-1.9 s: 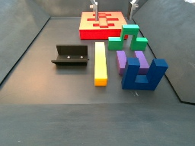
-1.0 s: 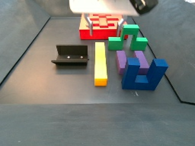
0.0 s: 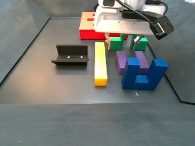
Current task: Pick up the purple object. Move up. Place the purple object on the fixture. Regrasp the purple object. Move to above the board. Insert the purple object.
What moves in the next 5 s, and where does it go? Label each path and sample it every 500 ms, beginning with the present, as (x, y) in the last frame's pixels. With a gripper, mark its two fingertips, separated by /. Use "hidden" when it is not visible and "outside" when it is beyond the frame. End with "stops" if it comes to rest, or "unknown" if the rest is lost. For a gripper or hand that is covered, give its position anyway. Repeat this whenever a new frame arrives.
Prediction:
purple U-shaped block: (133, 63) (133, 63) (133, 63) (134, 63) (134, 63) (134, 62) (134, 61) (136, 55) (134, 46) (122, 40) (113, 38)
gripper: (108, 48)/(130, 49) (109, 52)/(130, 54) (110, 54)/(131, 55) (110, 56)/(131, 58) (116, 56)/(125, 57) (116, 56)/(125, 56) (116, 55)/(125, 55) (117, 50)/(126, 51) (115, 39)/(125, 40) (104, 32)/(114, 34) (96, 32)/(106, 32)

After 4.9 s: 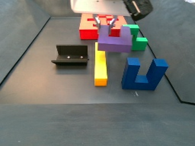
purple U-shaped block: (115, 39) (106, 33) (98, 28) (92, 32) (86, 35) (79, 39) (73, 41) (69, 43) (70, 46) (71, 47) (72, 47)
gripper: (98, 32)/(108, 33) (89, 26)/(99, 26) (80, 21)/(91, 21) (75, 24)/(86, 24) (68, 26)/(79, 27) (64, 32)/(74, 32) (58, 30)/(68, 31) (54, 33)/(64, 34) (57, 36)/(67, 37) (58, 38)/(68, 39) (49, 35)/(71, 37)

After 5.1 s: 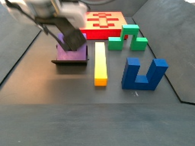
gripper: (46, 32)/(69, 34) (47, 30)/(69, 32) (47, 32)/(69, 34) (46, 31)/(69, 33) (45, 29)/(68, 30) (44, 31)/(66, 32) (47, 33)/(70, 34) (49, 36)/(71, 37) (50, 40)/(73, 40) (51, 41)/(73, 41) (57, 40)/(67, 40)

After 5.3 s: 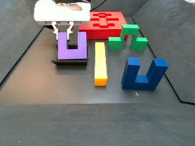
purple U-shaped block: (73, 46) (70, 45) (65, 30) hidden hidden hidden hidden hidden hidden (99, 0) (100, 2)
gripper: (58, 40)/(67, 40) (55, 38)/(65, 38) (51, 34)/(62, 34) outside outside outside outside outside outside outside outside

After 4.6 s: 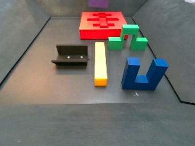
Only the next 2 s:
purple U-shaped block: (99, 0) (100, 2) (101, 5) (102, 6) (103, 7)
gripper: outside outside outside outside (92, 1)/(99, 1)

